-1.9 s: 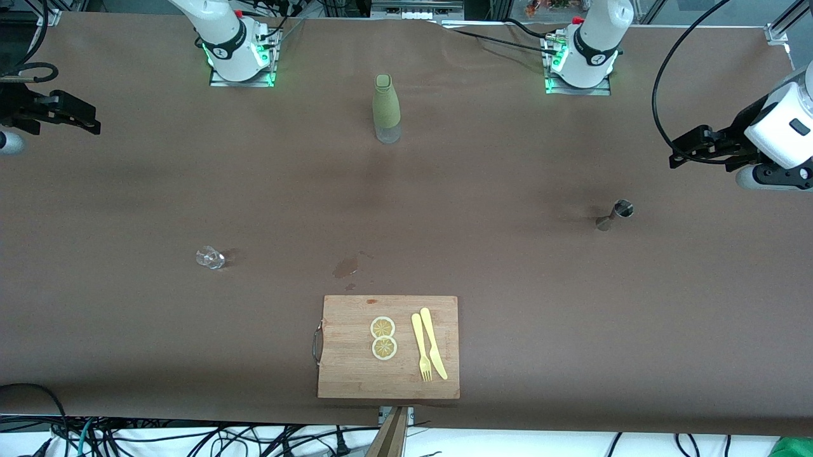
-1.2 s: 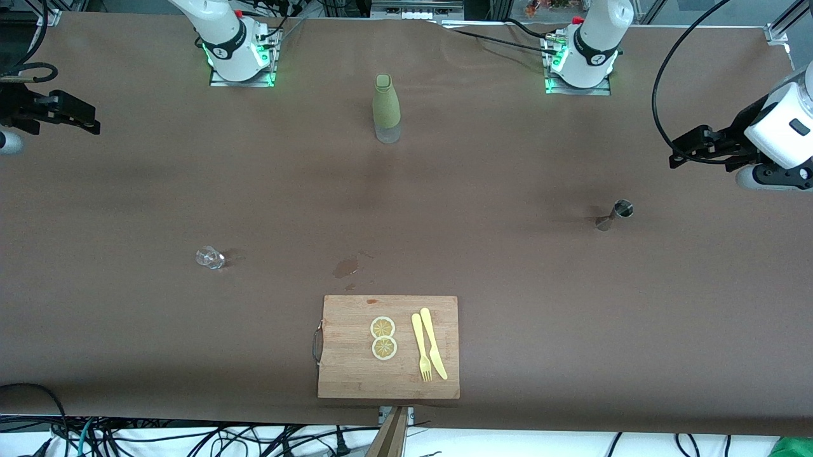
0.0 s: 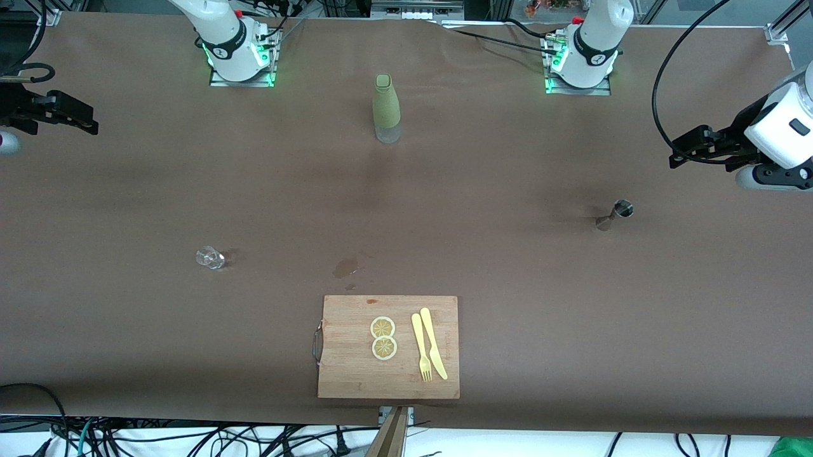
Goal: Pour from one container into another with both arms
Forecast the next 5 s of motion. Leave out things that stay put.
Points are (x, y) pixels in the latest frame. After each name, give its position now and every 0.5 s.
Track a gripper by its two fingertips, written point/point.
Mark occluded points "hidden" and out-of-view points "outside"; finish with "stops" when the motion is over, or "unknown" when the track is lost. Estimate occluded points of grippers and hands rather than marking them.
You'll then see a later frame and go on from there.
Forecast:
robot's left gripper: (673, 162)/(724, 165) (673, 162)/(724, 165) (673, 163)/(724, 166) (679, 167)/(732, 170) (685, 169)/(739, 172) (689, 163)/(739, 162) (688, 162)/(738, 162) (688, 162)/(738, 162) (688, 166)/(738, 165) (688, 167)/(738, 166) (698, 178)/(748, 185)
robot's right gripper: (35, 128)/(91, 128) (34, 128)/(90, 128) (34, 128)/(90, 128) (32, 128)/(88, 128) (27, 127)/(83, 128) (26, 127)/(83, 128) (29, 129)/(85, 131) (30, 138)/(85, 141) (33, 140)/(87, 143) (38, 151)/(91, 144) (54, 173)/(101, 158)

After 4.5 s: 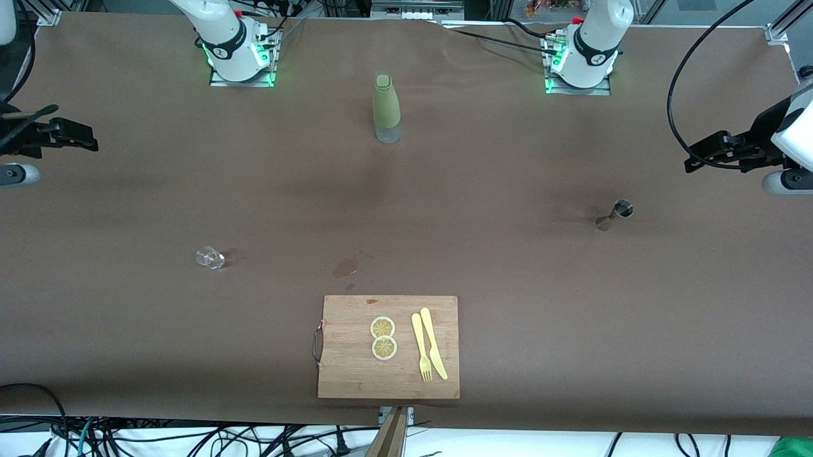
robot's left gripper: (688, 167)/(738, 166) (700, 179)/(749, 187) (712, 200)/(750, 223) (687, 223)/(704, 253) (661, 235)/(671, 267) (644, 234)/(653, 267) (628, 225)/(632, 257) (618, 221)/(622, 253) (614, 217)/(616, 248) (610, 212)/(610, 243) (607, 211)/(607, 236)
robot's right gripper: (39, 151)/(91, 145) (54, 174)/(101, 158) (56, 198)/(95, 172) (85, 226)/(112, 195) (119, 242)/(138, 209) (178, 241)/(187, 207) (183, 246)/(191, 211) (175, 263)/(189, 229) (175, 270)/(190, 237) (184, 271)/(197, 239) (192, 272)/(204, 240)

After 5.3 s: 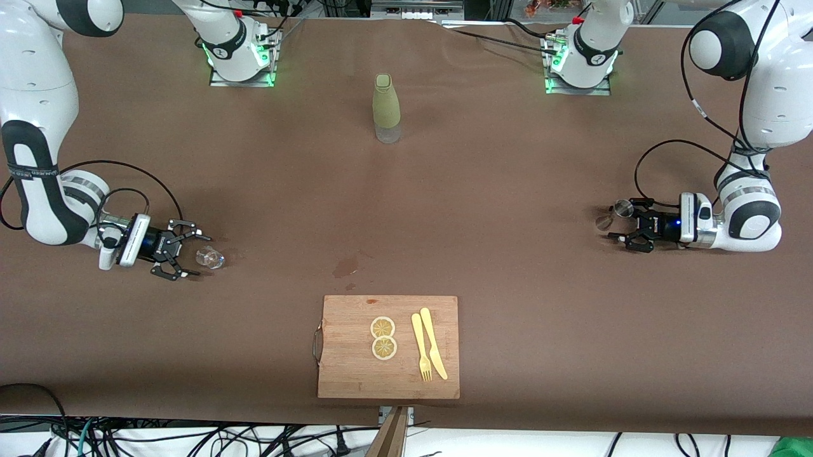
small clear glass: (211, 258) (211, 258) (211, 258) (211, 258) (211, 258) (213, 259) (213, 260) (218, 267) (235, 279) (262, 290) (288, 300)
metal jigger: (615, 215) (615, 215) (615, 217) (615, 217) (621, 223) (571, 229) (493, 232) (420, 234) (384, 239) (365, 245) (348, 250)
robot's left gripper: (609, 210)/(608, 235) (607, 214)/(606, 230) (606, 215)/(606, 226) (606, 217)/(606, 224) (616, 222)/(616, 229) (571, 229)/(569, 236) (494, 231)/(492, 239) (419, 227)/(418, 235) (381, 234)/(381, 242) (365, 242)/(366, 249) (352, 243)/(353, 251)
robot's right gripper: (198, 272)/(209, 240) (205, 276)/(216, 243) (213, 275)/(223, 243) (218, 274)/(227, 242) (221, 273)/(228, 248) (225, 273)/(232, 250) (229, 268)/(232, 257) (232, 273)/(234, 263) (256, 294)/(259, 283) (285, 307)/(289, 296) (305, 311)/(309, 299)

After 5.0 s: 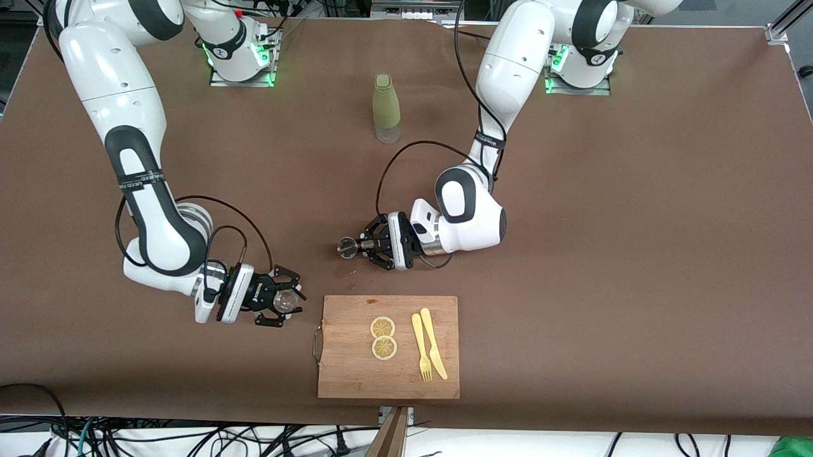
small clear glass: (287, 301) (295, 287) (303, 273) (310, 266) (313, 261) (314, 257) (317, 254) (320, 251) stops
robot's right gripper: (304, 311)/(308, 300) (322, 294)/(324, 283) (321, 277)/(322, 265) (327, 269)/(328, 258) (323, 262)/(324, 251) (324, 258)/(324, 247) (326, 254)/(327, 243) stops

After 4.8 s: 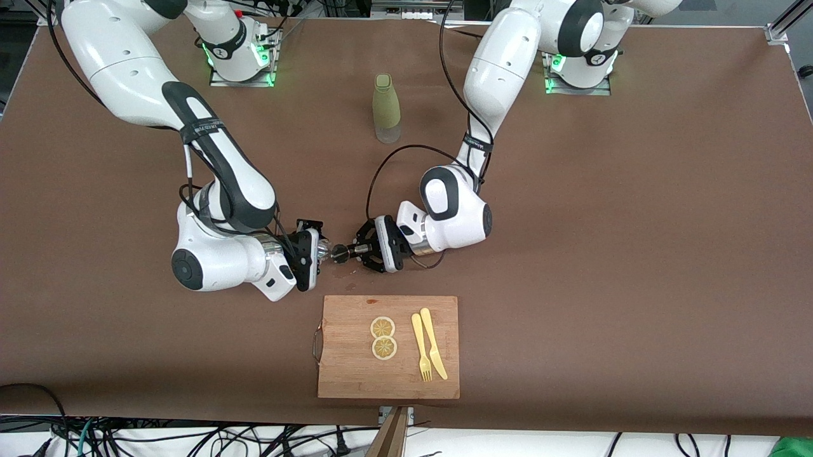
small clear glass: (323, 251) (324, 251) (325, 252) (325, 252) (329, 253) (329, 253) (326, 253) (323, 253) (302, 259) (266, 270) (239, 273)
metal jigger: (340, 255) (340, 255) (340, 255) (340, 256) (340, 256) (340, 256) (341, 256) (342, 255) (347, 256) (409, 262) (491, 244)
robot's left gripper: (346, 248)/(348, 256) (346, 248)/(348, 256) (345, 249)/(347, 256) (346, 249)/(348, 257) (347, 250)/(349, 257) (347, 250)/(349, 257) (347, 250)/(348, 257) (347, 249)/(348, 257) (349, 250)/(350, 258) (406, 260)/(405, 269) (493, 244)/(490, 251)
robot's right gripper: (325, 251)/(326, 240) (328, 250)/(328, 239) (328, 250)/(328, 240) (326, 251)/(326, 241) (327, 251)/(328, 241) (327, 252)/(328, 241) (324, 254)/(325, 242) (325, 254)/(325, 243) (313, 262)/(313, 250) (282, 275)/(282, 263) (255, 281)/(255, 270)

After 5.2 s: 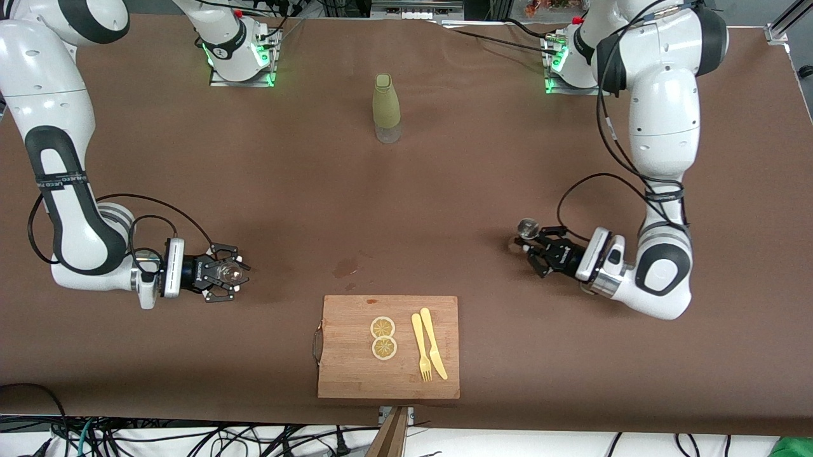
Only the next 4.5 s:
small clear glass: (230, 273) (223, 257) stops
metal jigger: (522, 236) (574, 219) (591, 212) (594, 211) (587, 220) (583, 227) stops
robot's left gripper: (518, 232)/(515, 239) (570, 215)/(566, 221) (590, 207)/(586, 213) (590, 206)/(587, 212) (586, 215)/(583, 221) (577, 225)/(575, 231) (576, 225)/(573, 231) (577, 221)/(570, 239) (598, 221)/(588, 249) (657, 231)/(649, 260)
robot's right gripper: (252, 279)/(253, 268) (245, 264)/(246, 253) (247, 260)/(248, 248) (245, 261)/(246, 245) (242, 262)/(243, 244) (238, 265)/(240, 247) (231, 271)/(235, 246) (211, 276)/(218, 243) (162, 278)/(169, 243) (99, 267)/(113, 230)

